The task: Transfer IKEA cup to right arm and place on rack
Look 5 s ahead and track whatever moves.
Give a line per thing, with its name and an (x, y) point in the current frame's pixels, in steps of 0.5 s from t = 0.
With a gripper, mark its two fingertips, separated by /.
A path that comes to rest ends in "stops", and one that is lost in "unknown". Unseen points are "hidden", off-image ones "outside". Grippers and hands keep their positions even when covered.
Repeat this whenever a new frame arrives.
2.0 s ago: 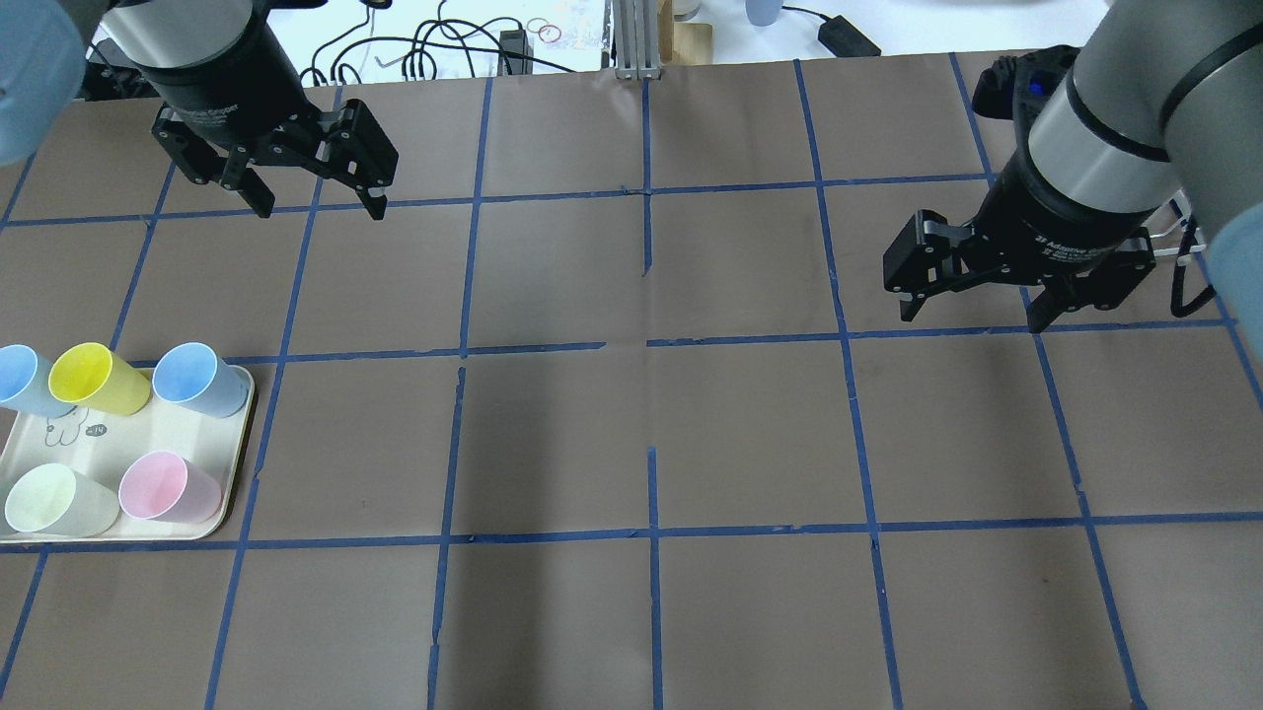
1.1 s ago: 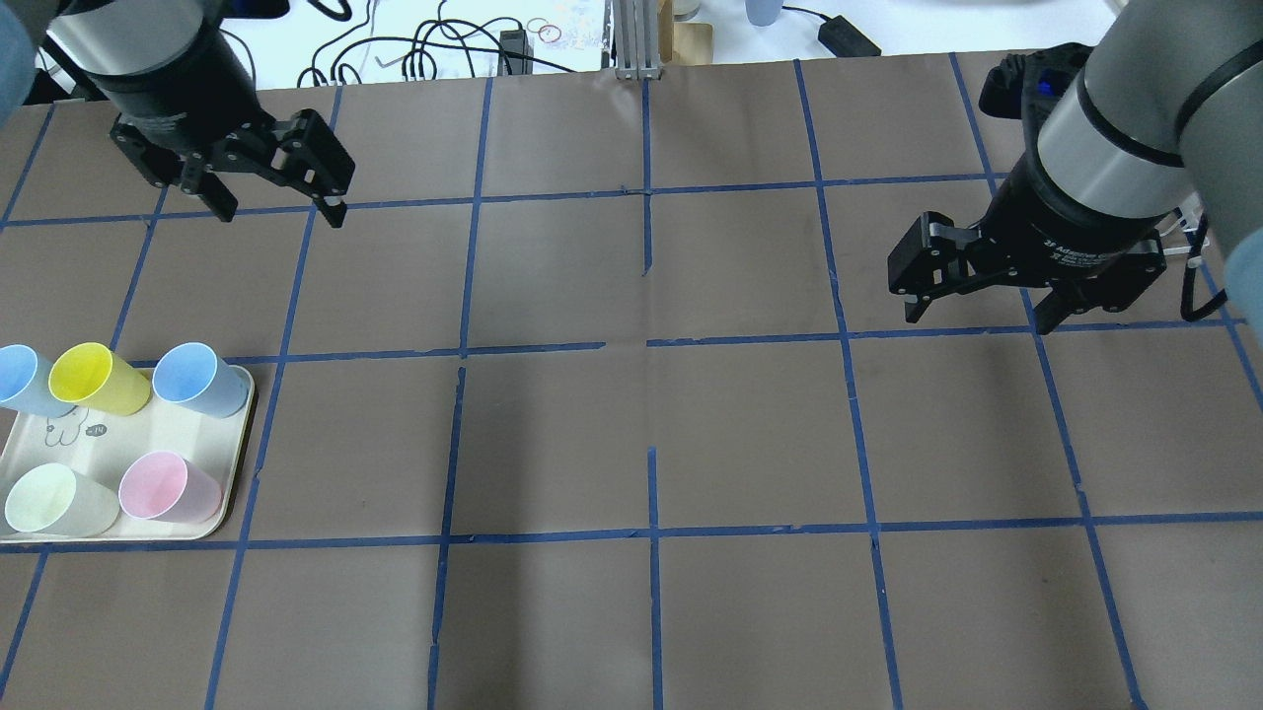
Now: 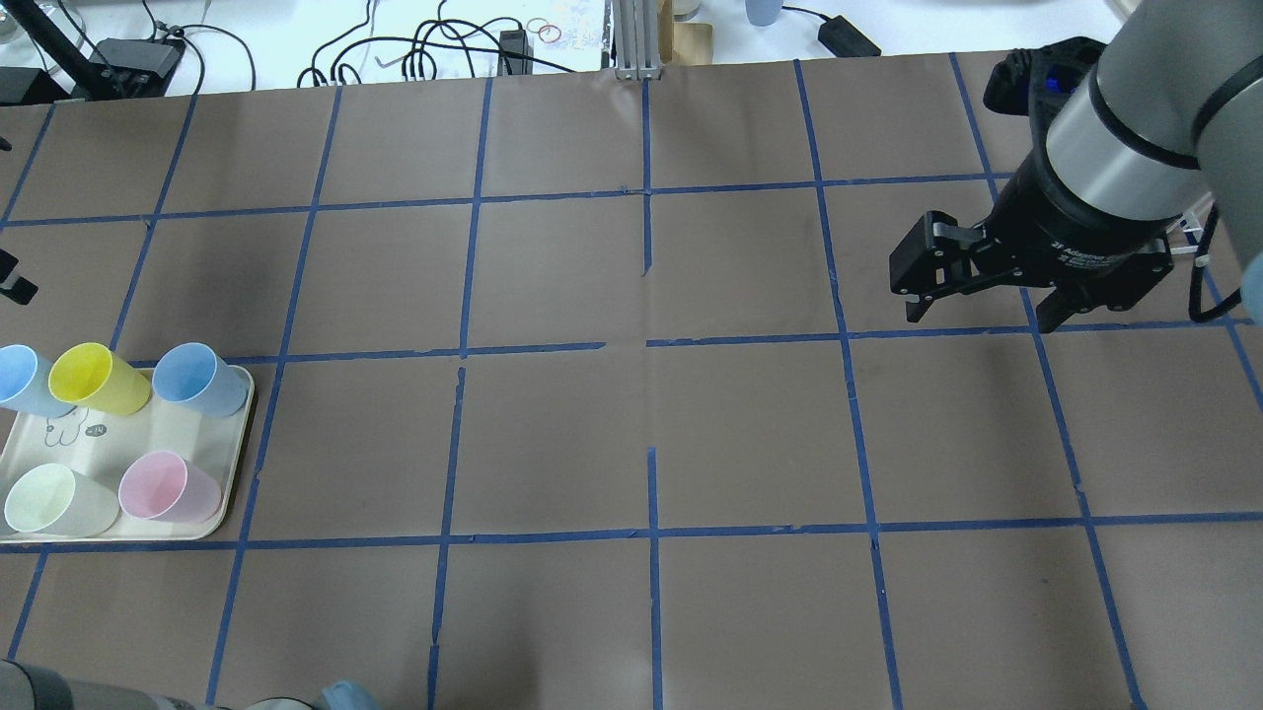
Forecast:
robot's left gripper: outside/(19, 309) outside/(47, 334) (21, 349)/(79, 354) (26, 355)/(84, 364) (28, 362)/(83, 371) (32, 365)/(83, 374) (29, 363)/(76, 376) (35, 355)/(77, 374) (46, 345)/(87, 366) (54, 352)/(92, 371) (67, 360)/(90, 372)
robot's right gripper: (917, 313)/(1036, 323) (823, 308)/(929, 331) (700, 272)/(788, 316) (672, 256)/(732, 307) (660, 239)/(700, 298) (655, 210)/(682, 280) (657, 183)/(669, 269) (661, 167)/(664, 257) stops

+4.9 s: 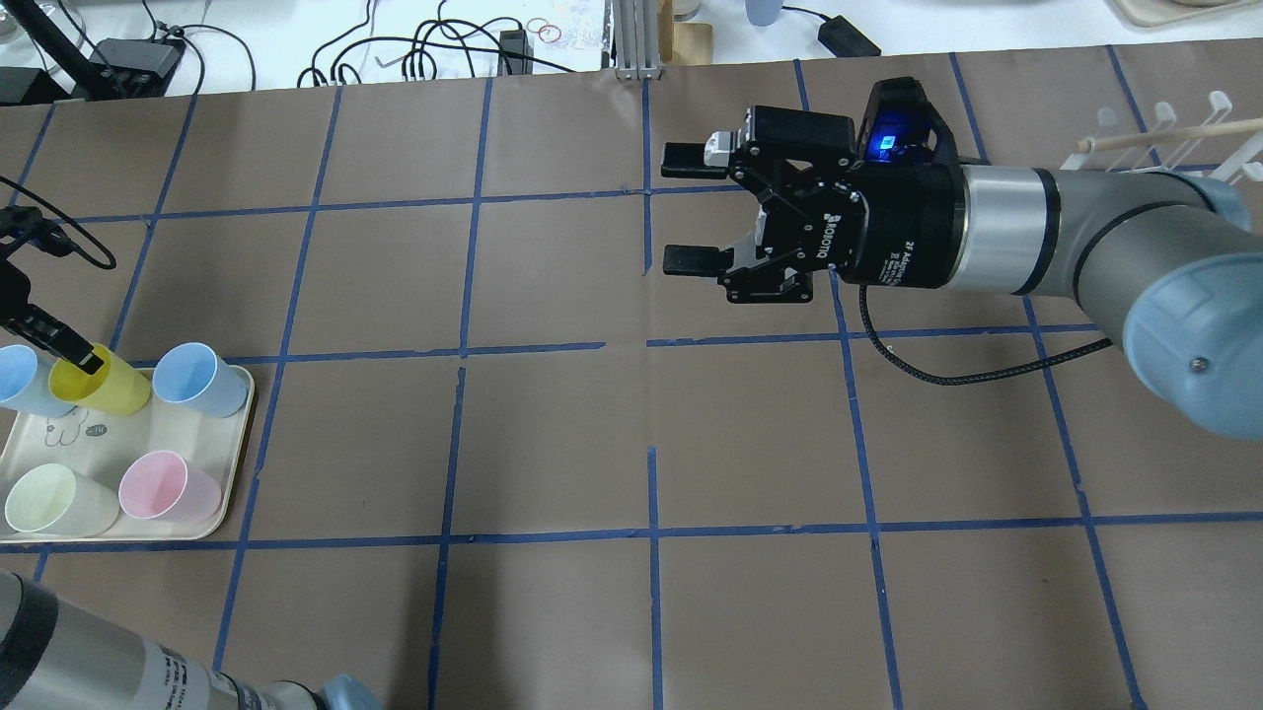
yellow cup: (101, 379) (105, 372) (94, 361) (78, 318) (170, 253) (306, 203) (475, 170) (576, 149) (620, 141) stops
robot's left gripper: (64, 358)/(91, 372) (82, 364)/(83, 364) (68, 355)/(69, 355) (25, 317)/(26, 317) (134, 250)/(135, 250) (320, 201)/(321, 200) (460, 191)/(461, 189) (542, 183)/(542, 181) (588, 177)/(589, 175) (594, 179)/(594, 177) (596, 187)/(596, 185)
robot's right gripper: (661, 165)/(664, 256) (660, 168)/(663, 258) (661, 166)/(663, 258) (665, 158)/(664, 252) (667, 138)/(661, 237) (667, 141)/(661, 243) (669, 137)/(662, 241) (669, 124)/(661, 234) (669, 116)/(658, 237) (664, 111)/(655, 233) (661, 75)/(652, 203)

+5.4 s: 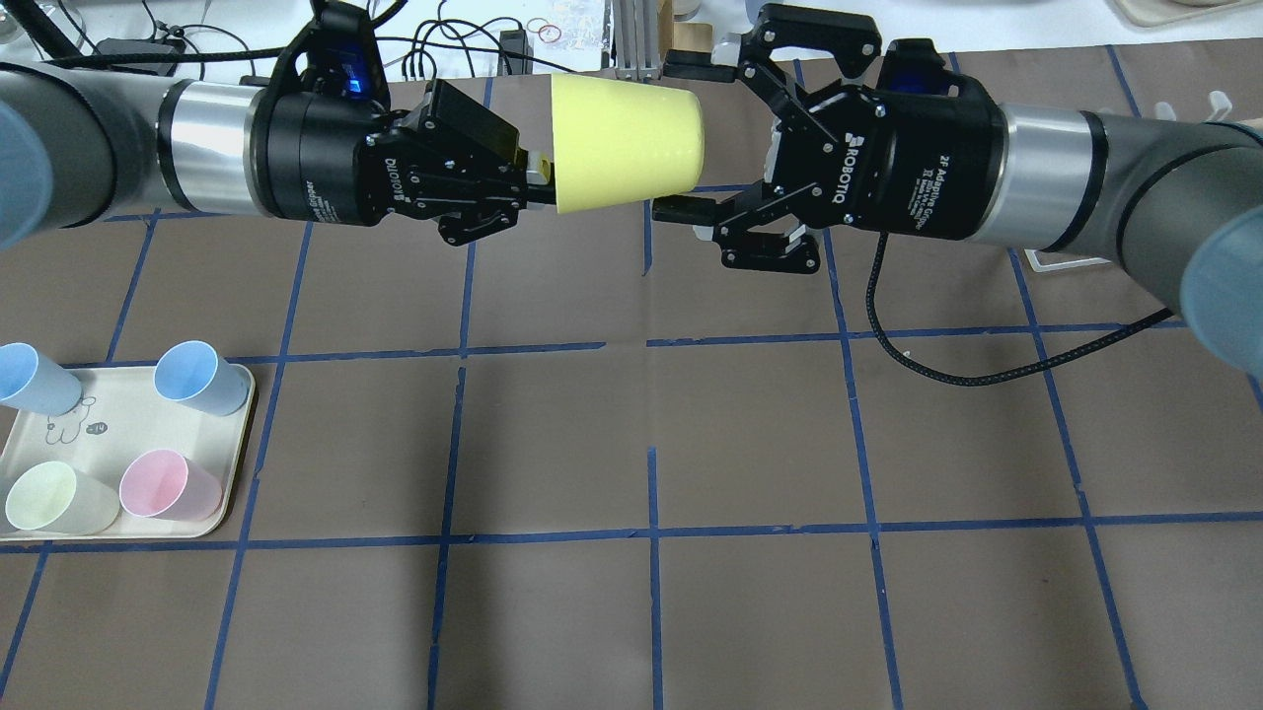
yellow cup: (626, 142) (631, 141) (629, 139) (628, 138) (672, 119) (808, 142) (960, 194) (1113, 248) (1160, 223) (1168, 204) (1176, 184)
robot's left gripper: (595, 189)/(595, 188) (594, 184)/(594, 182) (594, 184)/(594, 182) (591, 191)/(593, 168) (564, 206)/(570, 130) (470, 255)/(486, 176) (409, 287)/(468, 243) (398, 267)/(486, 261) (353, 257)/(453, 261) (261, 273)/(364, 265) (256, 253)/(359, 245)
robot's right gripper: (661, 72)/(652, 201) (662, 75)/(653, 199) (654, 90)/(647, 189) (668, 78)/(660, 178) (702, 67)/(691, 164) (836, 84)/(830, 171) (965, 200)/(1006, 246) (1098, 230)/(1161, 229) (1157, 188)/(1221, 179) (1180, 155)/(1243, 143) (1172, 156)/(1233, 145)

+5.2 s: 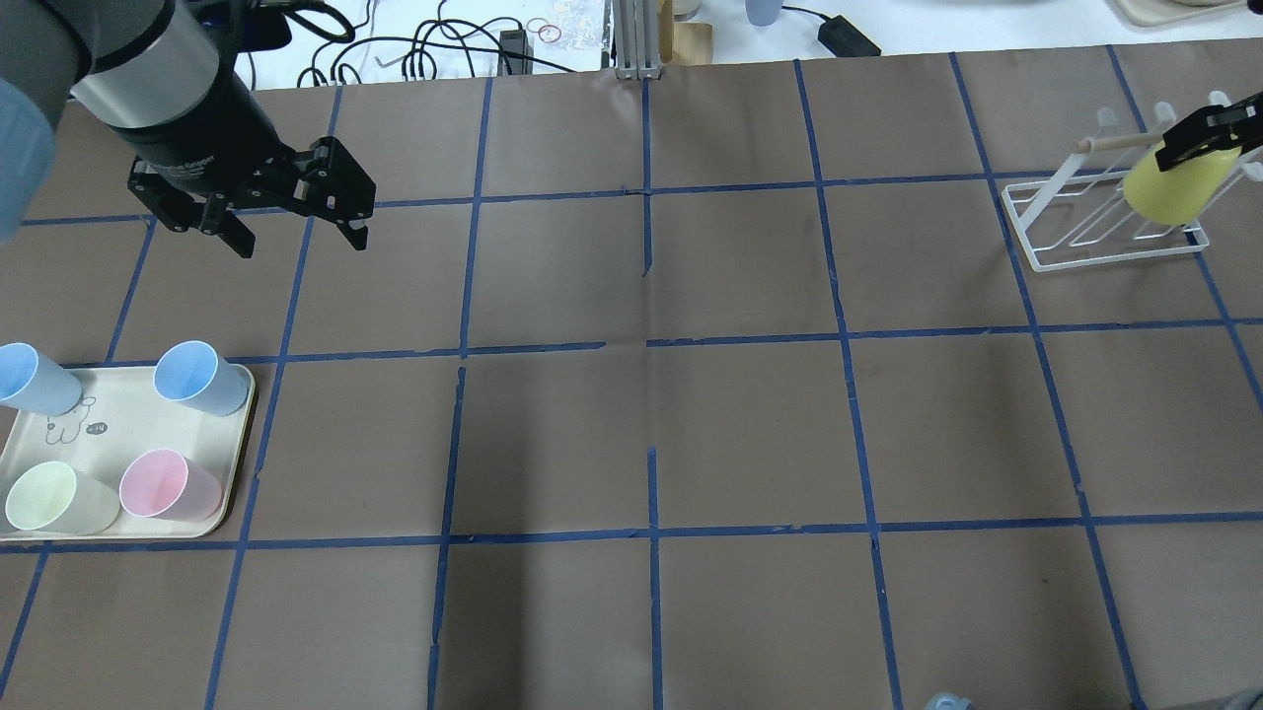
yellow cup: (1180, 176) (1163, 188) (1146, 201) (1136, 212) (1127, 223) stops
robot's right gripper: (1165, 155)/(1225, 144) (1155, 160)/(1213, 150) (1138, 179)/(1192, 170) (1122, 195)/(1174, 188) (1120, 202)/(1171, 194) (1119, 201)/(1181, 193) (1128, 204)/(1208, 199) (1110, 228)/(1206, 230) (983, 258)/(1090, 262) (889, 286)/(999, 287) (897, 288)/(1010, 288)

